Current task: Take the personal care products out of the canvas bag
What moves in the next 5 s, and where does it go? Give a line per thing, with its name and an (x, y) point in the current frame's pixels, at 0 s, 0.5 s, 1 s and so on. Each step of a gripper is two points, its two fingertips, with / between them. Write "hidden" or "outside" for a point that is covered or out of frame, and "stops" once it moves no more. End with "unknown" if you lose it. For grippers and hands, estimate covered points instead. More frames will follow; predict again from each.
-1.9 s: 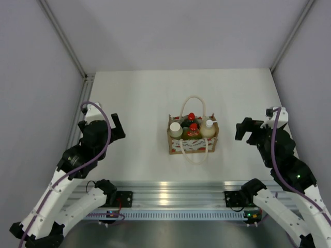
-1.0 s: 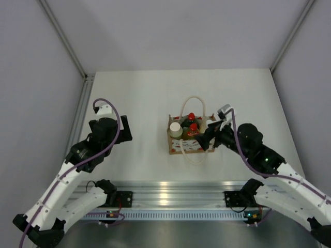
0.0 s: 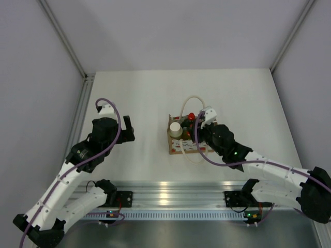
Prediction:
yellow bottle with red cap: (192, 136) (192, 136) (192, 136) (193, 134) (195, 128) (206, 123) (222, 121) (237, 120) stops
robot's right gripper: (187, 128)/(193, 124) (188, 126)/(192, 123) (188, 126)/(193, 123) (190, 123)/(194, 121) (193, 110)/(198, 108) (199, 96)/(205, 94) (227, 86)/(233, 85) (243, 98)/(248, 98) (242, 100)/(247, 100) (241, 101)/(247, 102) (237, 93)/(254, 96)

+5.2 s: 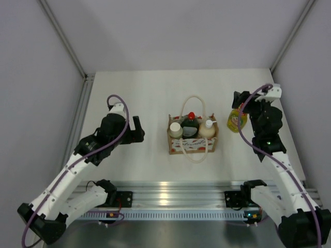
dark green bottle with red cap: (190, 127) (190, 127) (190, 127) (190, 127) (190, 127) (190, 127) (190, 126) (191, 123) (190, 119) (182, 116) (165, 112)
robot's left gripper: (126, 134)/(144, 132) (154, 134)/(170, 131) (161, 138)/(176, 135) (160, 139)/(176, 136) (160, 140)/(176, 137) (160, 140)/(175, 137) (156, 135)/(172, 133) (144, 130)/(161, 128) (128, 125)/(147, 122) (116, 126)/(136, 121) (96, 127)/(117, 120)
robot's right gripper: (236, 92)/(253, 93) (195, 117)/(207, 110) (189, 121)/(200, 114) (185, 119)/(194, 112) (186, 114)/(189, 112) (186, 115)/(189, 112) (188, 116)/(191, 113) (189, 112)/(192, 109) (186, 106)/(190, 103) (176, 101)/(180, 98) (157, 100)/(160, 96)

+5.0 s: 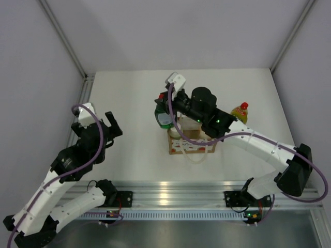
dark green bottle with red cap: (164, 112) (149, 111) (145, 117) (143, 120) (143, 123) (143, 124) (143, 124) hidden (143, 124) stops
robot's left gripper: (95, 128)/(116, 121) (96, 130)/(117, 124) (96, 131)/(116, 124) (96, 131)/(117, 124) (97, 131)/(117, 125) (100, 131)/(121, 125) (128, 130)/(147, 129) (147, 131)/(165, 130) (145, 133)/(163, 131) (143, 135)/(160, 134) (134, 131)/(152, 130)
robot's right gripper: (156, 99)/(159, 96) (138, 98)/(142, 94) (133, 107)/(136, 103) (133, 110)/(135, 106) (131, 113)/(137, 105) (138, 100)/(147, 92) (169, 109)/(182, 102) (174, 129)/(186, 121) (170, 138)/(181, 129) stops

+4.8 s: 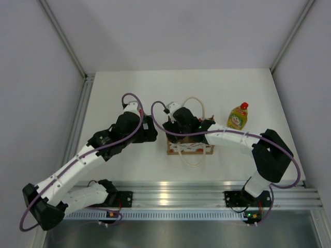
pale green bottle with white cap: hidden hidden (180, 130) (180, 120) (165, 120) (151, 136) (149, 142) (146, 147) (144, 150) stops
robot's left gripper: (139, 133)/(157, 132) (118, 127)/(138, 126) (102, 130)/(123, 126) (99, 133)/(119, 127) (90, 135)/(110, 126) (87, 136)/(107, 126) (88, 137)/(107, 127) (87, 137)/(106, 127) (87, 137)/(106, 127) (93, 136)/(112, 127) (133, 126)/(152, 125)
robot's right gripper: (170, 135)/(179, 128) (173, 130)/(183, 123) (177, 126)/(187, 119) (177, 119)/(188, 110) (162, 119)/(170, 108) (143, 140)/(149, 128) (140, 144)/(146, 132) (140, 152)/(145, 141) (137, 153)/(142, 142) (134, 147)/(141, 129) (182, 114)/(199, 107)

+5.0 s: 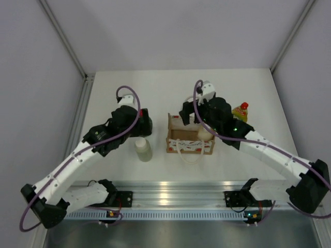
robot's left gripper: (131, 127)/(150, 125) (155, 128)/(174, 131) (159, 133)/(177, 137) (162, 136)/(180, 138) (161, 135)/(180, 137) stops
robot's right gripper: (179, 113)/(196, 106) (200, 121)/(212, 117) (198, 125)/(208, 121) (198, 126)/(208, 121) (205, 117)/(218, 115) (199, 125)/(211, 125) (200, 128)/(210, 129) (203, 128)/(213, 129) (205, 128)/(210, 128) (204, 127)/(209, 127) (203, 128)/(208, 127)

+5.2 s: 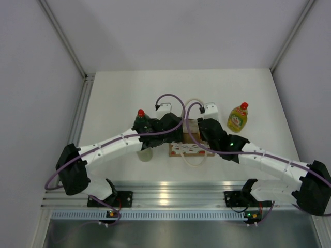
cream pump bottle: hidden (206, 136) (205, 136) (205, 136) (204, 135) (203, 133) (204, 126) (216, 117) (235, 119) (238, 130) (236, 136)
robot's right gripper: (203, 126)/(207, 125) (203, 126)/(208, 125) (200, 128)/(208, 126) (202, 126)/(206, 125) (199, 126)/(203, 124) (199, 120)/(204, 118) (201, 112)/(206, 110) (215, 98)/(221, 97) (243, 100)/(248, 101) (242, 118)/(248, 119) (239, 123)/(244, 124)

